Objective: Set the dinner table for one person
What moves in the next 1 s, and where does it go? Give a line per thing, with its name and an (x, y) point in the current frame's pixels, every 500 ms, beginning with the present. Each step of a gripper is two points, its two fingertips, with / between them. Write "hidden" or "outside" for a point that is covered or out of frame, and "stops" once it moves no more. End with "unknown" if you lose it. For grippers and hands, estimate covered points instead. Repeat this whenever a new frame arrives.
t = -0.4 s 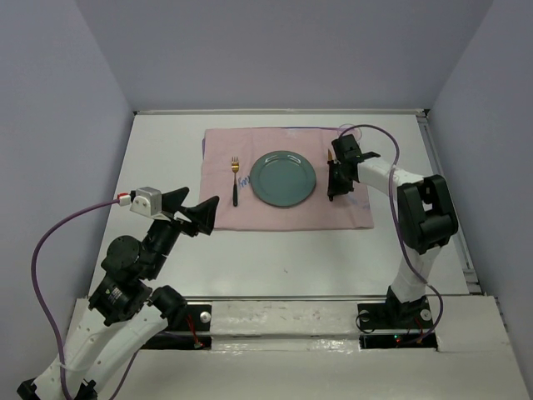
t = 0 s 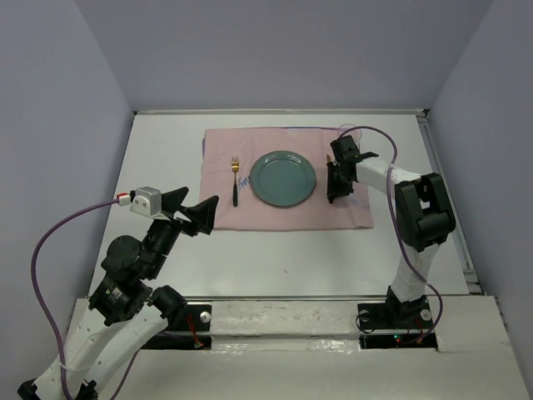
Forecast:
robot's left gripper: (188, 187)/(217, 195) (187, 186)/(217, 192) (182, 183)/(211, 186)
robot's right gripper: (329, 196)/(333, 196) (325, 179)/(342, 180) (335, 180)/(356, 176)

